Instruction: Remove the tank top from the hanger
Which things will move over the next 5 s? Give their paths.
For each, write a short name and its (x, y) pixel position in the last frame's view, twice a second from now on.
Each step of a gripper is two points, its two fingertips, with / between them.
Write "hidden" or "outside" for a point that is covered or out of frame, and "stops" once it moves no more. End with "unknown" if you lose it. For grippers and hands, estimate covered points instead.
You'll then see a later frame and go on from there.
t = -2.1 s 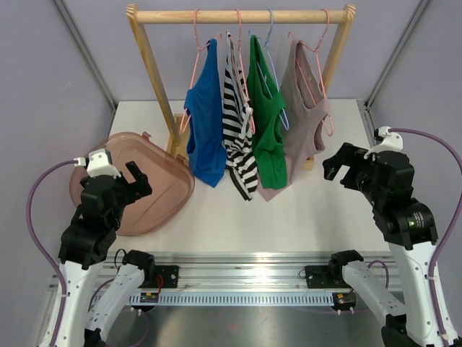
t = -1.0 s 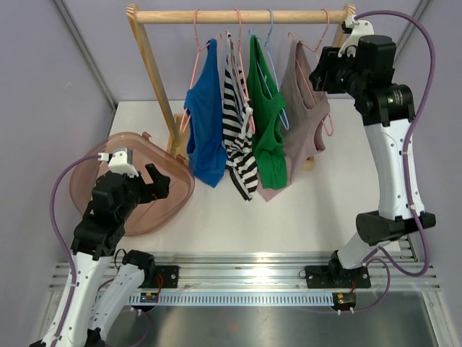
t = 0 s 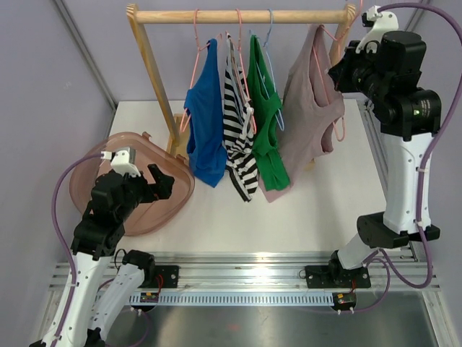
mauve tank top: (307, 114) (329, 159) (347, 189) (308, 204) (302, 210) (289, 203) (274, 211) (270, 228) (262, 237) (257, 237) (257, 237)
pink wire hanger: (334, 71) (364, 126) (379, 163) (312, 180) (309, 184) (300, 180) (290, 182) (289, 140) (322, 101) (309, 84) (312, 63)
robot's left gripper: (148, 180)/(173, 178) (167, 166)/(188, 171) (207, 152)/(228, 168) (241, 140)/(266, 157) (252, 144)/(260, 148) (227, 145)/(227, 145) (186, 146)/(186, 146) (224, 195)/(224, 195) (207, 191)/(210, 193) (186, 188)/(210, 199) (190, 190)/(215, 201)
robot's right gripper: (333, 71)/(333, 71) (365, 131)/(365, 131) (378, 178)/(378, 178) (315, 186)/(315, 186) (311, 193)/(311, 193) (303, 186)/(303, 186) (310, 207)/(310, 207) (286, 159)/(286, 159) (328, 125)/(328, 125) (306, 87)/(306, 87) (306, 68)/(306, 68)

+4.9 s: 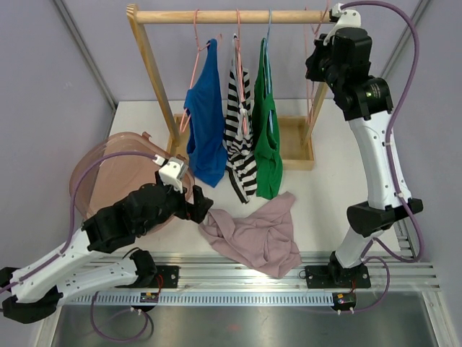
mauve tank top: (257, 237) (257, 237) (257, 237) (261, 235) (244, 225) (183, 189) (131, 179) (139, 195) stops
pink wire hanger: (313, 61) (308, 72) stops
robot's left gripper: (188, 190)/(212, 201) (220, 193)/(244, 207) (252, 213)/(272, 229) (266, 238)/(268, 239) (246, 215)/(247, 215) (175, 166)/(176, 166) (112, 148)/(113, 147) (113, 161)/(141, 149) (142, 182)/(168, 179) stops
robot's right gripper: (309, 62)/(309, 62) (297, 77)/(328, 78) (333, 121)/(366, 123) (319, 141)/(348, 137) (320, 143)/(349, 138) (320, 139)/(349, 134) (309, 129)/(337, 124) (290, 97)/(314, 95) (262, 76)/(280, 75) (267, 75)/(272, 75) (270, 75)/(270, 75)

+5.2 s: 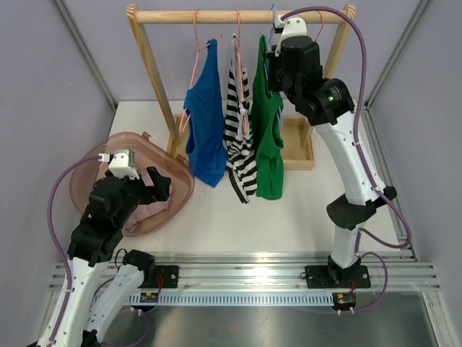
green tank top: (268, 126) (277, 124) (291, 167) (305, 211) (308, 218) (305, 215) (296, 212) (273, 209) (282, 225) (273, 234) (266, 239)
light blue wire hanger: (272, 69) (294, 78) (311, 133) (327, 188) (332, 195) (330, 195) (321, 194) (299, 185) (300, 129) (302, 108) (302, 86)
robot's left gripper: (143, 180)/(169, 178) (147, 175)/(173, 175) (182, 150)/(206, 157) (249, 135)/(277, 155) (260, 138)/(285, 155) (275, 146)/(284, 152) (242, 138)/(242, 138) (208, 152)/(208, 152) (238, 201)/(238, 201) (235, 215)/(235, 215) (212, 209)/(234, 223)
robot's right gripper: (273, 72)/(273, 72) (298, 82)/(298, 82) (327, 155)/(327, 155) (332, 197)/(332, 197) (340, 201)/(340, 201) (339, 200)/(339, 200) (331, 207)/(331, 207) (317, 204)/(317, 204) (307, 160)/(307, 160) (314, 124)/(314, 124) (294, 95)/(294, 95)

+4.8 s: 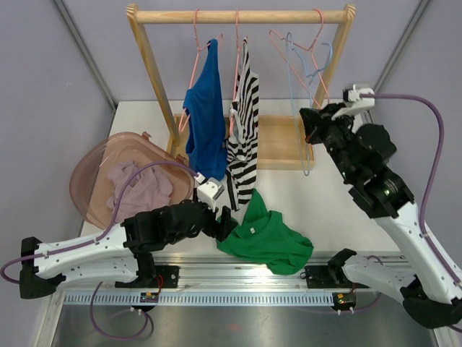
green tank top: (266, 239) (266, 239) (266, 239) (266, 239) (264, 237) (257, 232) (189, 194) (142, 191) (132, 197) stops
light blue wire hanger: (303, 95) (300, 67) (297, 71) stops
robot's left gripper: (219, 210)/(237, 222) (206, 209)/(228, 223) (217, 208)/(240, 223) (247, 216)/(268, 233) (259, 232)/(271, 243) (252, 227)/(253, 227) (190, 181)/(191, 181) (121, 171)/(126, 168) (124, 176)/(152, 166) (140, 181)/(166, 175) (143, 180)/(169, 176)
robot's right gripper: (304, 109)/(304, 109) (298, 69)/(298, 69) (292, 73)/(301, 73) (317, 93)/(348, 90) (321, 132)/(350, 125) (321, 139)/(349, 130) (318, 138)/(346, 129) (306, 127)/(331, 120) (282, 97)/(305, 96) (244, 79)/(270, 79) (242, 81)/(257, 80)

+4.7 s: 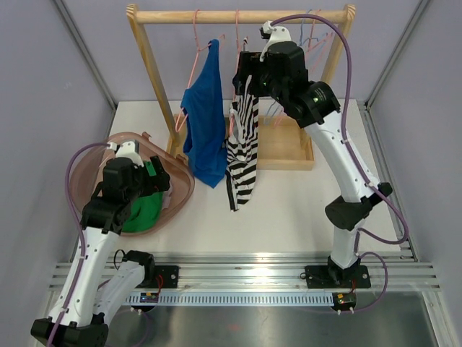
black-and-white striped tank top: (243, 132) (244, 130) (247, 124) (257, 139) (267, 170) (273, 191) (273, 198) (266, 212) (260, 225) (257, 227) (255, 229)
light blue wire hanger: (295, 68) (299, 69) (299, 69) (299, 69) (302, 70) (303, 71) (302, 71) (301, 70) (300, 69) (300, 66) (301, 64)
pink wire hanger: (238, 72) (247, 71) (259, 67) (273, 90) (287, 134) (295, 166) (294, 170) (279, 161) (266, 149) (277, 131) (288, 115)
robot's left gripper: (142, 181)/(168, 176) (144, 180)/(169, 176) (145, 179)/(170, 175) (164, 168)/(190, 171) (207, 149)/(234, 158) (234, 138)/(252, 147) (230, 136)/(230, 136) (193, 140)/(193, 140) (224, 181)/(224, 181) (242, 212)/(242, 212) (229, 209)/(242, 223)
robot's right gripper: (235, 81)/(260, 79) (251, 80)/(252, 80) (254, 76)/(254, 76) (274, 82)/(274, 82) (292, 151)/(292, 151) (298, 179)/(298, 179) (300, 185)/(300, 185) (295, 208)/(295, 208) (282, 179)/(282, 179) (293, 145)/(293, 145) (287, 123)/(287, 123)

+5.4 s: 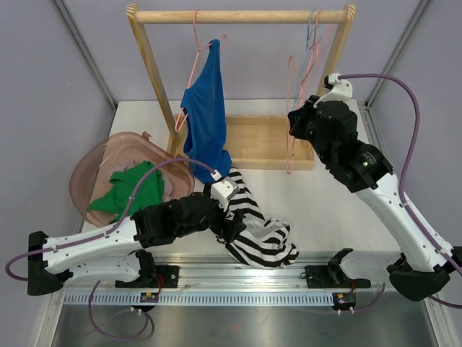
black-and-white striped tank top: (254, 230) (254, 230) (254, 230) (254, 230) (252, 227) (248, 223) (244, 219) (213, 207) (177, 196) (146, 186) (145, 185)
pink wire hanger: (297, 103) (298, 76) (298, 64) (297, 69) stops
robot's left gripper: (226, 207)/(245, 226) (225, 206)/(245, 225) (222, 206)/(242, 224) (228, 209)/(248, 227) (240, 217)/(260, 234) (253, 231)/(256, 234) (239, 219)/(240, 219) (190, 184)/(190, 184) (126, 166)/(126, 166) (115, 171)/(141, 158) (132, 179)/(157, 173)
robot's right gripper: (292, 114)/(292, 114) (286, 82)/(286, 82) (292, 77)/(292, 77) (286, 75)/(304, 78) (308, 121)/(336, 120) (301, 146)/(325, 139) (303, 149)/(327, 140) (301, 148)/(325, 139) (299, 141)/(322, 131) (285, 130)/(305, 120) (221, 102)/(243, 103)

